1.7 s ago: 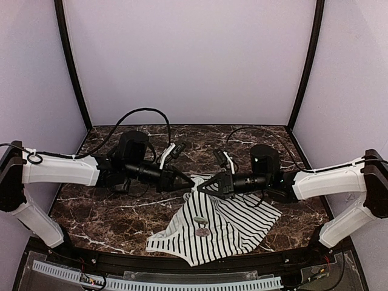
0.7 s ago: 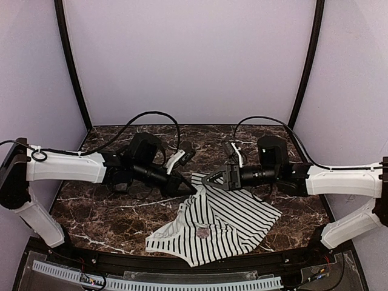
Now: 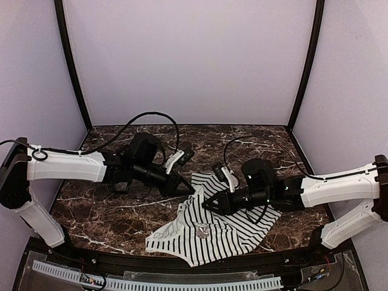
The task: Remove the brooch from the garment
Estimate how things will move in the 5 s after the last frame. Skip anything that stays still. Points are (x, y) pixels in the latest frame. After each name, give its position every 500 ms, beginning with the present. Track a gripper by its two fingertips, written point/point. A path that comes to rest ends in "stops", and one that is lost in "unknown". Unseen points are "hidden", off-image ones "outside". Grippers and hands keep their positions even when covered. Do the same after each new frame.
round mauve brooch with white back: (198, 190) (198, 190) (195, 189) (191, 180) (189, 166) stops
left gripper: (195, 190)/(195, 193) (195, 190)/(194, 193) (192, 190)/(192, 192) (189, 180)/(188, 182) (186, 165)/(186, 168) stops
right gripper: (202, 204)/(202, 206) (203, 206)/(203, 208) (205, 201)/(205, 203) (204, 193)/(204, 195) (198, 185)/(198, 187) (190, 178)/(191, 181) (189, 171)/(189, 174) (188, 169)/(188, 171) stops

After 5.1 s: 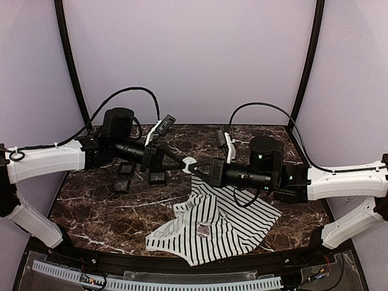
black and white striped garment: (217, 226) (217, 226) (217, 226) (217, 226) (217, 226) (217, 226) (217, 226) (217, 226) (217, 226) (216, 224) (210, 215)
round mauve brooch with white back: (189, 165) (190, 167) (158, 155) hidden hidden hidden hidden (120, 184) (120, 184) (120, 184) hidden
round green brooch with white back: (204, 224) (204, 224) (204, 224) (204, 224) (204, 224) (204, 224) (204, 224) (204, 224) (204, 224) (202, 220) (191, 202)
round pink brooch: (203, 230) (203, 230) (203, 230) (203, 230) (203, 230) (203, 230) (203, 230) (203, 230) (203, 230) (201, 228) (193, 216)
left gripper: (186, 164)/(186, 167) (187, 166)/(186, 169) (157, 155)/(156, 157) (126, 177)/(127, 177) (116, 183)/(118, 183) (116, 184)/(118, 184) (115, 185)/(119, 185) (108, 186)/(124, 189) (148, 183)/(152, 187) (185, 185)/(182, 189) (189, 185)/(186, 189)
right gripper: (189, 166)/(189, 169) (190, 166)/(190, 169) (204, 156)/(204, 159) (214, 159)/(214, 162) (215, 160)/(215, 163) (214, 161)/(214, 163) (214, 161)/(214, 164) (214, 164)/(214, 167) (214, 191)/(214, 194) (208, 206)/(208, 209) (194, 186)/(194, 188)

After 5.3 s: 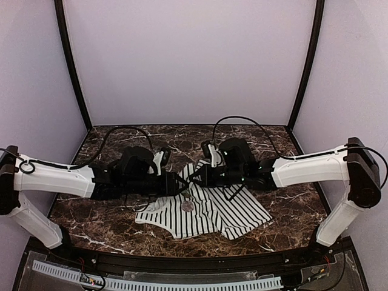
black and white striped garment: (206, 206) (206, 206) (207, 205) (207, 205) (207, 205) (209, 204) (212, 206) (215, 209) stops
round green brooch with white back: (186, 193) (185, 193) (183, 194) (182, 194) (181, 192) (183, 186) (187, 187) (192, 187) (193, 187) (191, 189) (193, 191)
round pink brooch: (188, 206) (188, 206) (189, 206) (189, 206) (188, 204) (189, 199) (195, 200) (201, 201) (203, 202) (200, 205) (200, 206)
left gripper: (189, 184)/(187, 189) (187, 189)/(186, 193) (186, 193)/(184, 196) (183, 194)/(182, 197) (181, 192)/(180, 195) (182, 187)/(182, 189) (186, 188)/(186, 190) (190, 188)/(190, 191) (191, 188)/(191, 191) (189, 190)/(189, 193) (191, 192)/(191, 194)
right gripper: (189, 177)/(190, 179) (190, 178)/(190, 180) (191, 179)/(191, 181) (192, 180)/(193, 182) (193, 182)/(194, 184) (197, 183)/(197, 186) (197, 186)/(197, 188) (197, 189)/(197, 191) (195, 189)/(196, 191) (193, 191)/(193, 194) (193, 193)/(193, 195)

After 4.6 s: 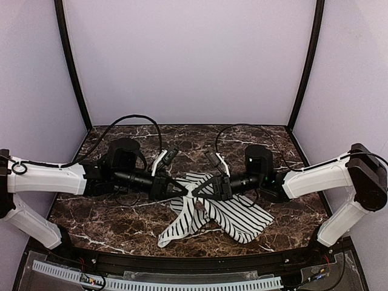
round green brooch with white back: (190, 190) (194, 191) (190, 184) (186, 184) (184, 187) (183, 191) (176, 189) (185, 175) (191, 178) stops
round pink brooch: (199, 206) (201, 206) (197, 198) (195, 197) (193, 197) (194, 196) (198, 197) (204, 196) stops
left gripper: (188, 191)/(188, 193) (192, 192)/(192, 195) (188, 185)/(187, 187) (185, 185)/(184, 187) (183, 188)/(182, 189) (181, 192)/(181, 194) (174, 189)/(174, 191) (181, 175)/(180, 178) (186, 179)/(185, 181) stops
right gripper: (192, 192)/(192, 195) (193, 193)/(193, 195) (196, 184)/(197, 187) (196, 191)/(197, 193) (195, 191)/(196, 193) (196, 190)/(196, 192) (199, 185)/(199, 188) (196, 183)/(197, 186) (191, 185)/(192, 188) (191, 182)/(191, 185) (190, 179)/(190, 182)

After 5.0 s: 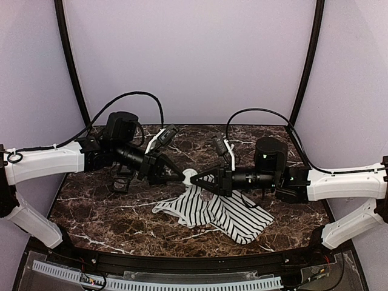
round green brooch with white back: (190, 177) (189, 176) (189, 175) (191, 174) (191, 175) (167, 165) hidden hidden hidden hidden (125, 167)
left gripper: (186, 177)/(185, 179) (184, 176)/(184, 178) (185, 176)/(184, 178) (187, 175)/(186, 177) (187, 175)/(186, 177) (165, 165)/(164, 168) (135, 166)/(137, 167) (124, 168)/(126, 168) (123, 170)/(126, 170) (123, 171)/(127, 171) (121, 170)/(130, 171)
right gripper: (190, 178)/(190, 181) (189, 177)/(189, 180) (189, 176)/(189, 179) (191, 175)/(191, 177) (197, 170)/(197, 173) (208, 163)/(208, 166) (220, 162)/(220, 164) (225, 162)/(225, 165) (225, 163)/(225, 166) stops

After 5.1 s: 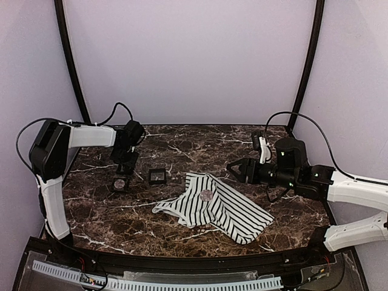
left gripper: (121, 170)/(130, 171) (118, 163)/(135, 167) (148, 151)/(143, 157) (187, 181)/(185, 185) (203, 193)/(203, 197) (204, 194)/(205, 198) (201, 193)/(201, 197) (199, 193)/(198, 195) (201, 191)/(200, 194) (202, 193)/(201, 196) (198, 192)/(197, 194)
right gripper: (227, 165)/(227, 168) (226, 168)/(227, 170) (216, 188)/(217, 191) (211, 196)/(212, 197) (207, 192)/(208, 194) stops

